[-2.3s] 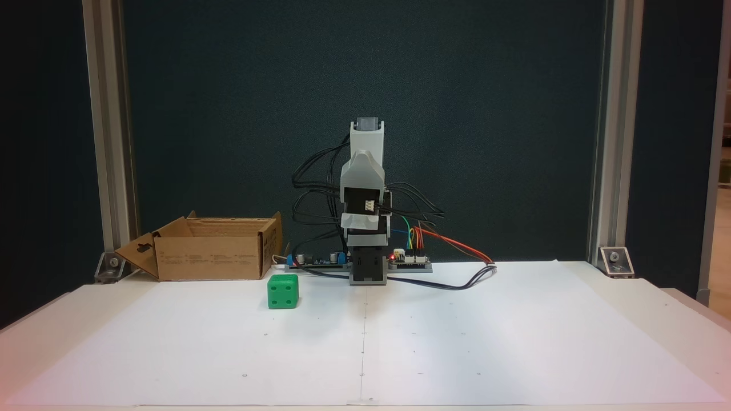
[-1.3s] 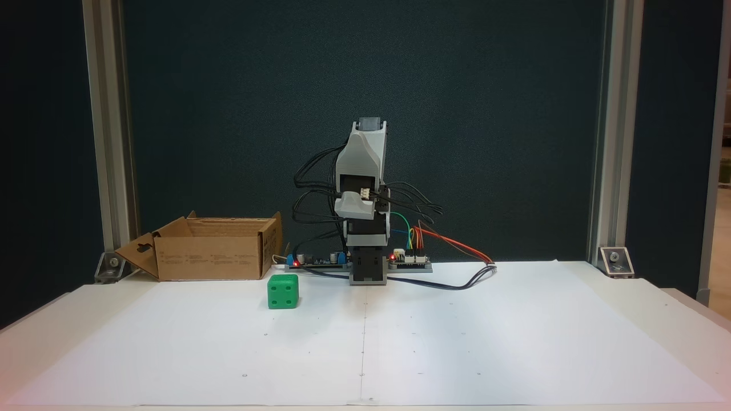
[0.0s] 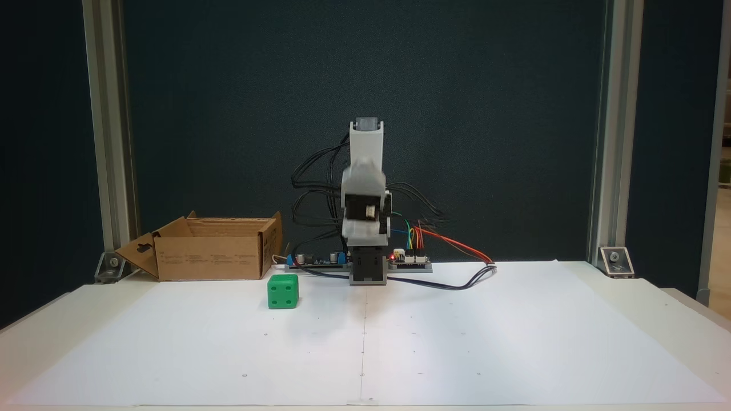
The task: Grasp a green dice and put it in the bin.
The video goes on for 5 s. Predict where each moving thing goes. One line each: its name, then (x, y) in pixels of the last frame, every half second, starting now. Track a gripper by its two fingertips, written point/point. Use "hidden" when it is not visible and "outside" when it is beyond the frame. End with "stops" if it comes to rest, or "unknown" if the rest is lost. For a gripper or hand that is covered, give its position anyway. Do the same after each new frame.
gripper: (371, 155)/(368, 203) (327, 177)/(330, 223) (290, 194)/(312, 220) (298, 193)/(325, 198) (291, 205)/(309, 205) (283, 216)/(292, 213) (283, 243)/(292, 234) (289, 260)/(297, 251) (283, 263)/(291, 256) (280, 280)/(288, 270) (291, 294)/(296, 282)

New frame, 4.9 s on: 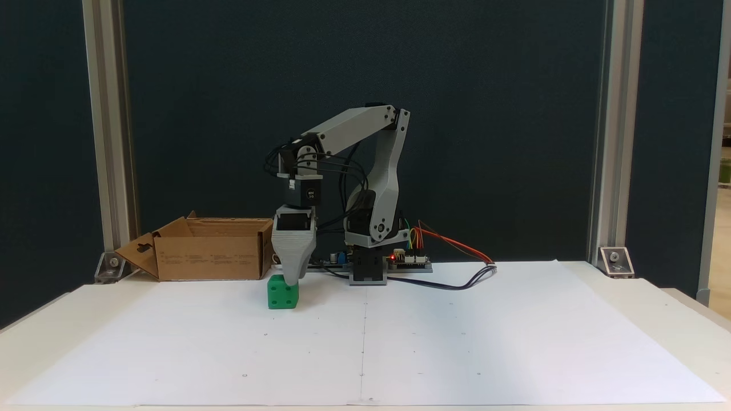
green dice: (283, 291) (283, 291) (283, 291) (283, 291) (283, 291) (283, 291) (283, 291) (283, 291) (282, 290) (280, 263) (271, 224)
gripper: (291, 293)/(296, 281) (284, 303)/(290, 290) (282, 307)/(288, 295) (279, 311)/(286, 298) (275, 312)/(282, 300) (277, 315)/(283, 302) (272, 316)/(280, 304) (272, 318)/(279, 308) (272, 316)/(275, 310) (275, 286)/(280, 282) (251, 236)/(263, 241)

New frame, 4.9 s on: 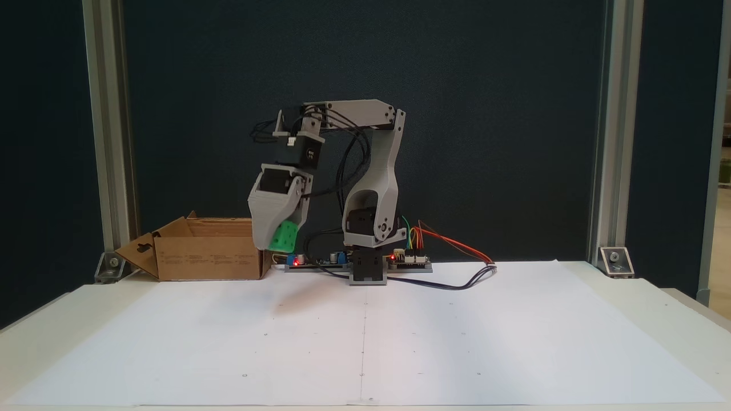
green dice: (279, 236) (240, 175) hidden hidden hidden hidden hidden hidden hidden hidden hidden
gripper: (257, 249)/(268, 252) (206, 164)/(223, 177) (180, 146)/(198, 159) (191, 202)/(208, 208) (178, 211)/(213, 219) (138, 138)/(180, 169) (304, 151)/(319, 189) (362, 184)/(365, 228) (360, 181)/(362, 230) (360, 141)/(361, 191) (362, 138)/(362, 184)

